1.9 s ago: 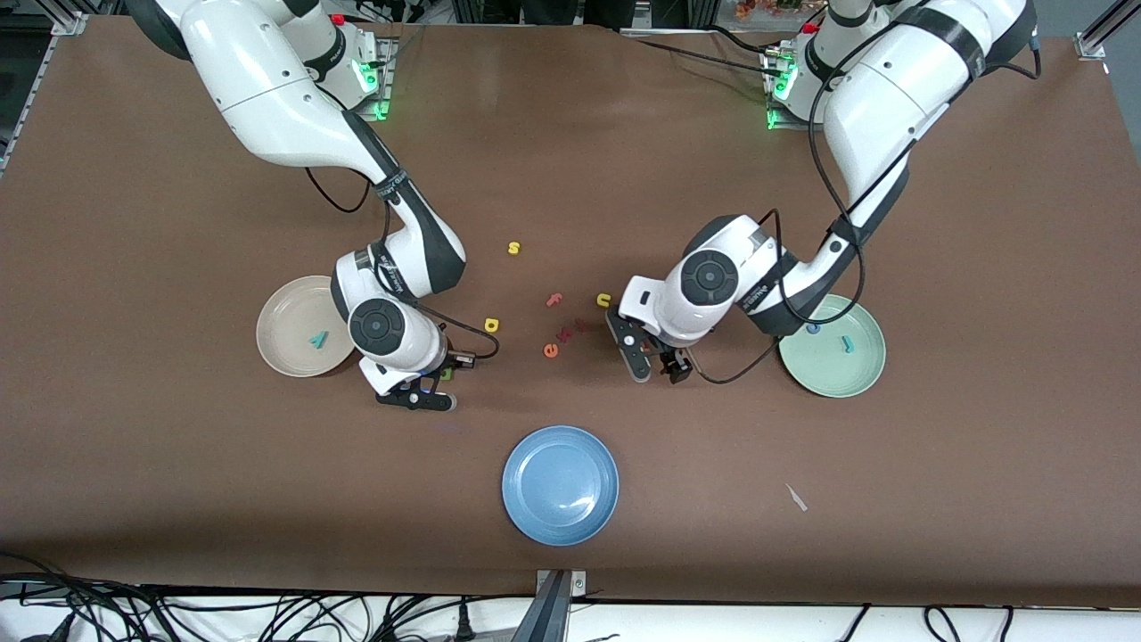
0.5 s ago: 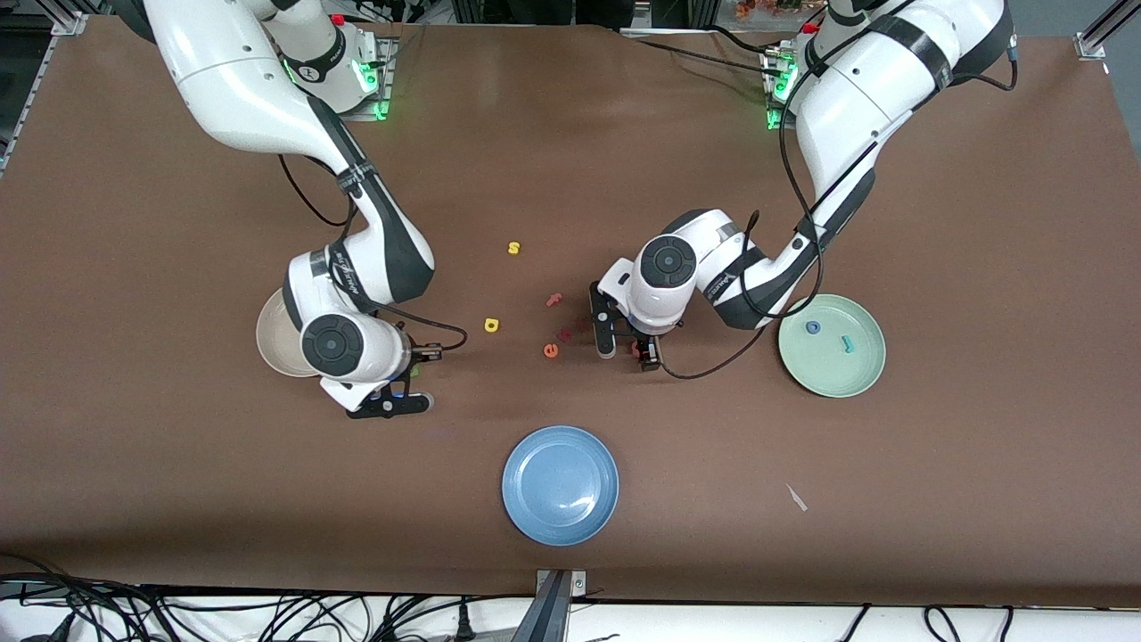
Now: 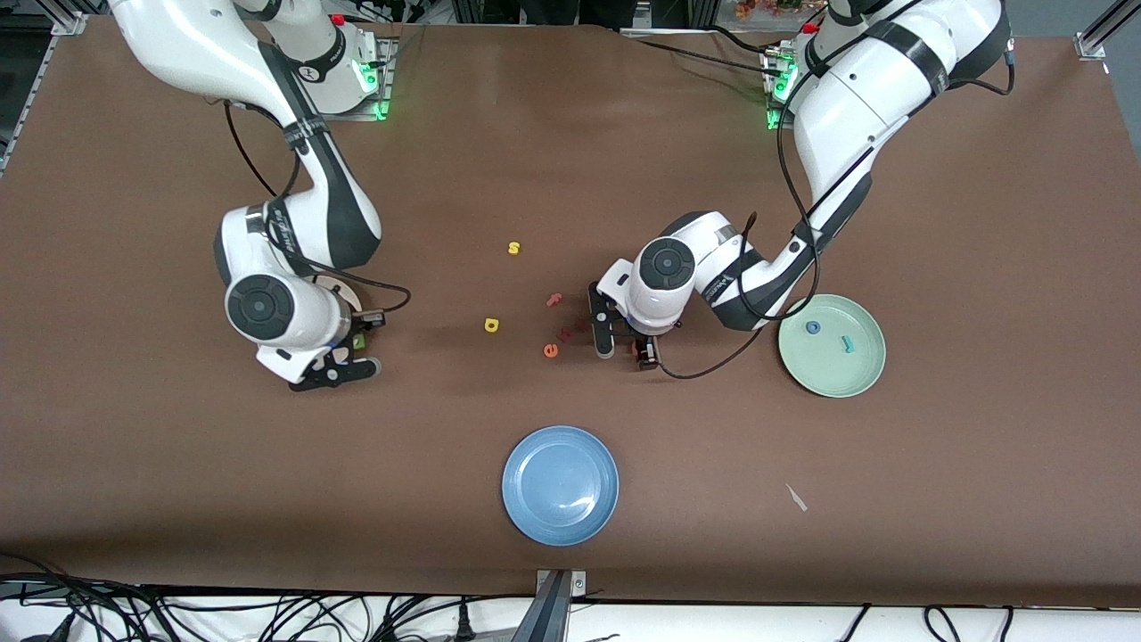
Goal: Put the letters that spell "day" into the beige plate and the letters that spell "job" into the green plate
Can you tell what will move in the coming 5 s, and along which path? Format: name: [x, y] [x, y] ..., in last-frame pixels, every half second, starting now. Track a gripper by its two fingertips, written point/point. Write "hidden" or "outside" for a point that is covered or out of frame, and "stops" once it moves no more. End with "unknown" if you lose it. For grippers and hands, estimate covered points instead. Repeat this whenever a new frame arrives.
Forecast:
green letter: [358, 341] [317, 321] hidden hidden [316, 316] hidden hidden [316, 316] stops
robot's left gripper: [637, 322]/[643, 358] [636, 327]/[641, 359] [636, 334]/[639, 354] [637, 339]/[638, 351] [638, 342]/[640, 353] [648, 334]/[652, 346] [669, 313]/[677, 325] [704, 305]/[715, 315] [770, 297]/[783, 306] [823, 312]/[837, 319] [811, 325]/[823, 331]
robot's right gripper: [357, 331]/[362, 330] [315, 309]/[320, 308] [301, 302]/[305, 300] [306, 306]/[310, 305] [297, 312]/[329, 304] [329, 305]/[375, 302] [372, 300]/[418, 305] [412, 302]/[458, 308] [442, 309]/[486, 317] [458, 315]/[502, 322] [462, 319]/[505, 326]

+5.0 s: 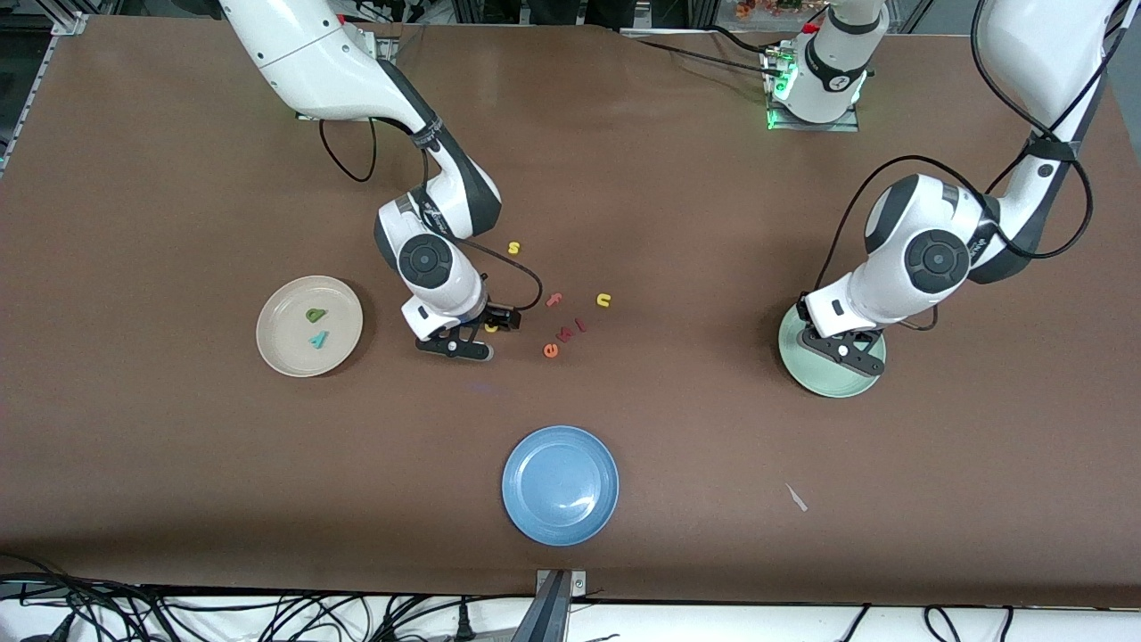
robot's left gripper: [810, 325]/[823, 331] [798, 329]/[810, 334] [804, 349]/[817, 354] [804, 353]/[816, 357] [800, 351]/[823, 360] [810, 353]/[860, 370] [827, 340]/[883, 353] [844, 318]/[906, 329] [880, 292]/[950, 301] [895, 272]/[970, 278] [912, 260]/[984, 263]
robot's right gripper: [462, 319]/[506, 326] [468, 321]/[508, 327] [472, 322]/[506, 327] [475, 323]/[503, 327] [480, 325]/[499, 328] [483, 325]/[497, 328] [482, 326]/[496, 328] [438, 335]/[452, 335] [389, 343]/[404, 342] [320, 334]/[334, 331] [296, 320]/[311, 317]

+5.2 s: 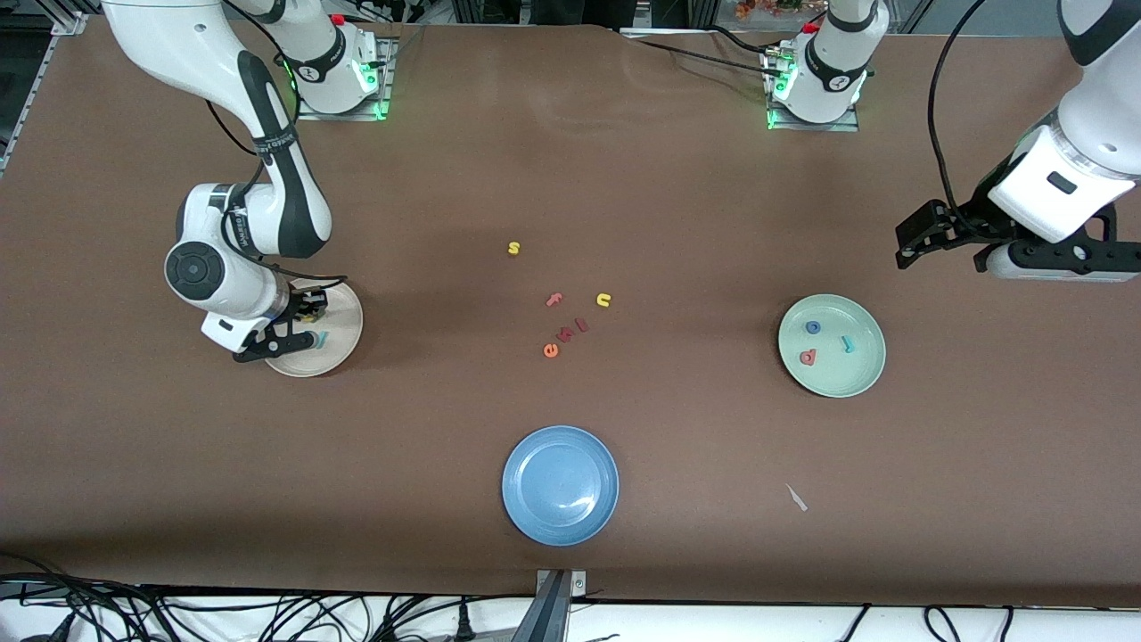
robot's left gripper: [901, 261]/[972, 264] [896, 255]/[963, 255] [892, 249]/[961, 250] [899, 248]/[969, 249] [898, 244]/[967, 245] stops
robot's right gripper: [298, 317]/[312, 314] [289, 316]/[326, 308] [300, 311]/[349, 302] [319, 305]/[367, 295] [359, 289]/[411, 278] [350, 267]/[405, 249] [248, 250]/[313, 236] [158, 237]/[232, 229] [126, 222]/[206, 219] [86, 208]/[166, 210] [73, 209]/[149, 213]

